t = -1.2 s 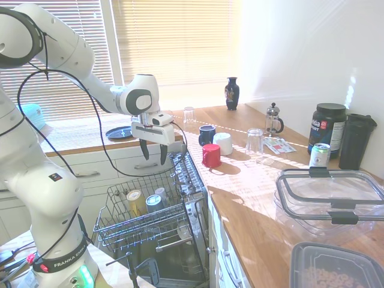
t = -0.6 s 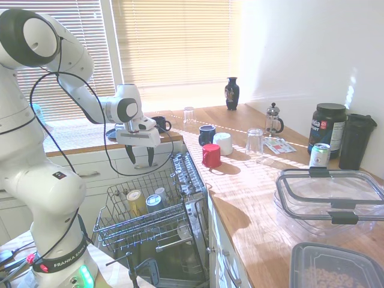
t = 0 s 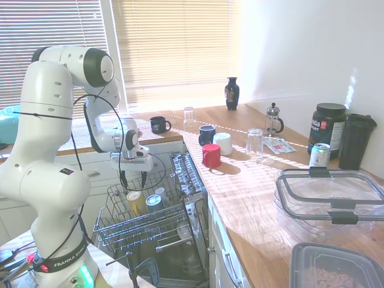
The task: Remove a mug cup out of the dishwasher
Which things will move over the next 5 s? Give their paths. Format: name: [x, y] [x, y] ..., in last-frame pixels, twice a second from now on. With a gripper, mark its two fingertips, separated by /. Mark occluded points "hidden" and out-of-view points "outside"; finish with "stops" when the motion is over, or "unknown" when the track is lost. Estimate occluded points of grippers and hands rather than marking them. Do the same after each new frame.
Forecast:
yellow mug: [137, 203] [137, 203] [137, 203] [137, 203] [137, 203] [138, 203] [139, 196] [140, 183] [141, 171] [149, 143] [167, 121]
gripper: [143, 187]/[128, 186] [137, 200]/[122, 200] [138, 208]/[122, 209] [142, 212]/[127, 214] [142, 212]/[130, 214] [139, 213]/[133, 213] [136, 213]/[134, 213] [134, 203]/[133, 203] [140, 178]/[139, 178] [149, 150]/[147, 150] [167, 127]/[166, 127]

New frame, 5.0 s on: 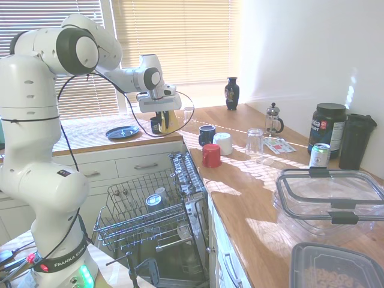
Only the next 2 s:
yellow mug: [167, 121] [181, 124] [186, 127] [191, 129] [194, 131]
gripper: [167, 127]/[166, 127] [181, 131]/[180, 131] [191, 135]/[190, 135] [193, 136]/[192, 136] [196, 133]/[192, 133]

